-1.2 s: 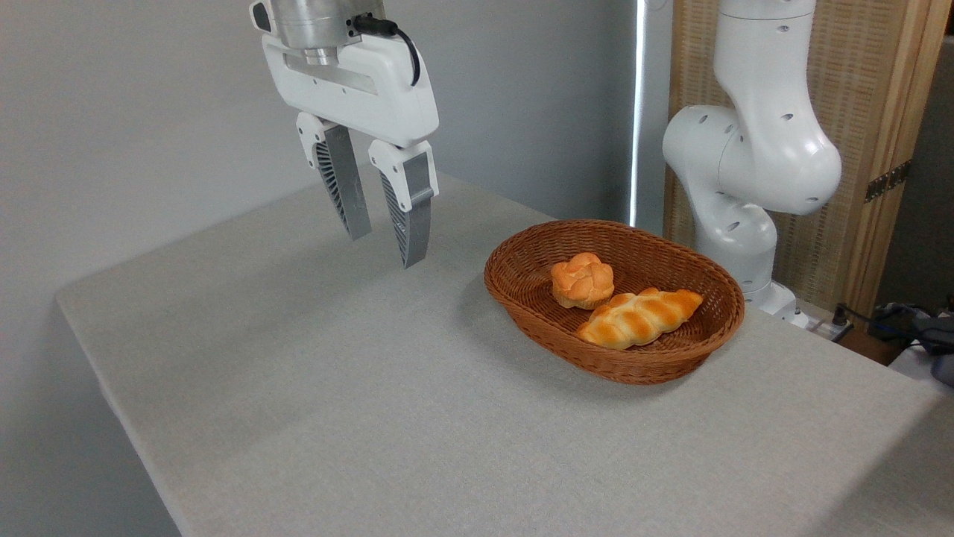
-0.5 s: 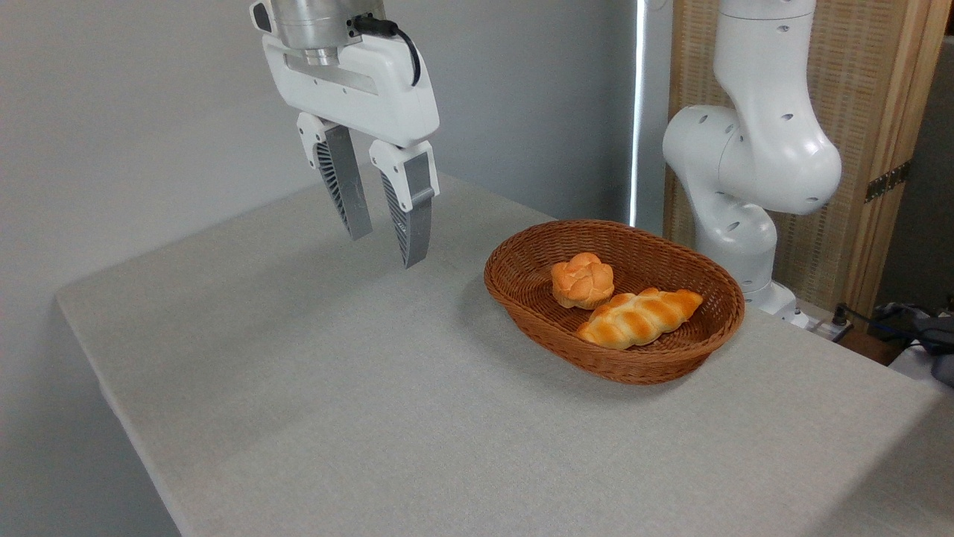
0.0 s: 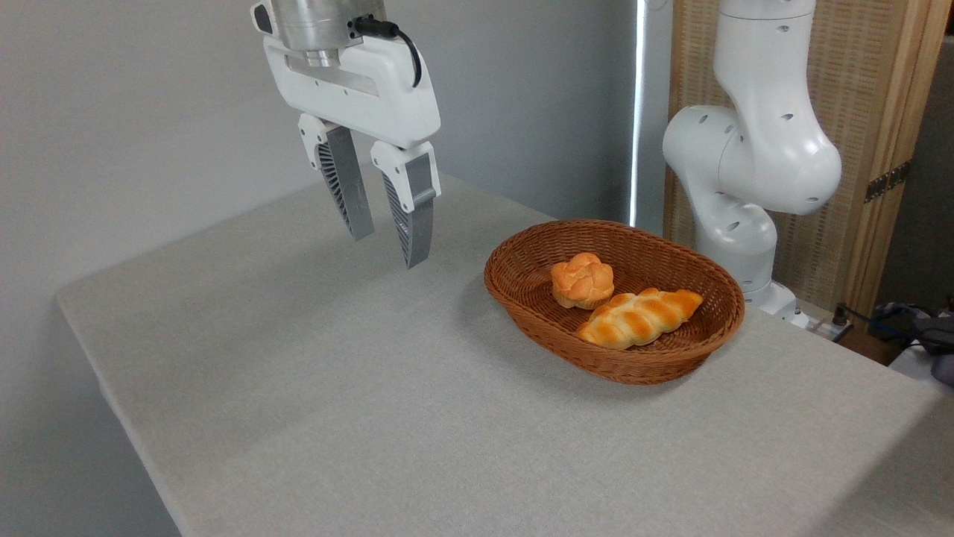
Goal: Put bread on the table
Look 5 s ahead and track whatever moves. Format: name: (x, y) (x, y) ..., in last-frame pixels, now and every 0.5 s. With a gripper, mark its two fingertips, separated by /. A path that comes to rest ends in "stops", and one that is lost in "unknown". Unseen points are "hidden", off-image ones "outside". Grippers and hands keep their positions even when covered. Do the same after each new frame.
round orange bread roll: (581, 280) (581, 280) (581, 280) (581, 280) (582, 281) (583, 282) (582, 282) (581, 282) (583, 283) (571, 268) (494, 287)
white robot gripper with grey fingers: (364, 237)/(417, 264) (451, 242)/(496, 270) (538, 247)/(574, 275) (572, 254)/(604, 282) (570, 259)/(600, 287) (569, 263)/(598, 291) (571, 271)/(598, 300) (571, 274)/(598, 304) (574, 279)/(594, 298) (563, 265)/(581, 280) (488, 284)/(504, 300)

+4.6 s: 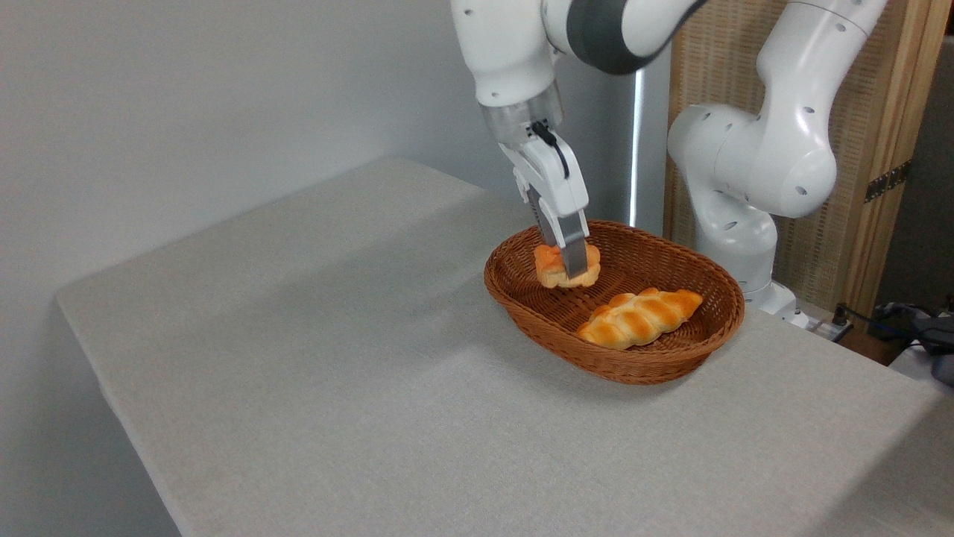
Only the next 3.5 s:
round orange bread roll: (568, 264) (476, 293) (383, 323) (324, 350) (318, 368) stops
white robot gripper with grey fingers: (560, 261)/(578, 276) (470, 290)/(485, 306) (380, 320)/(391, 337) (325, 334)/(336, 358) (322, 327)/(336, 362) (324, 293)/(348, 331) (344, 247)/(390, 284) (361, 245)/(419, 276)

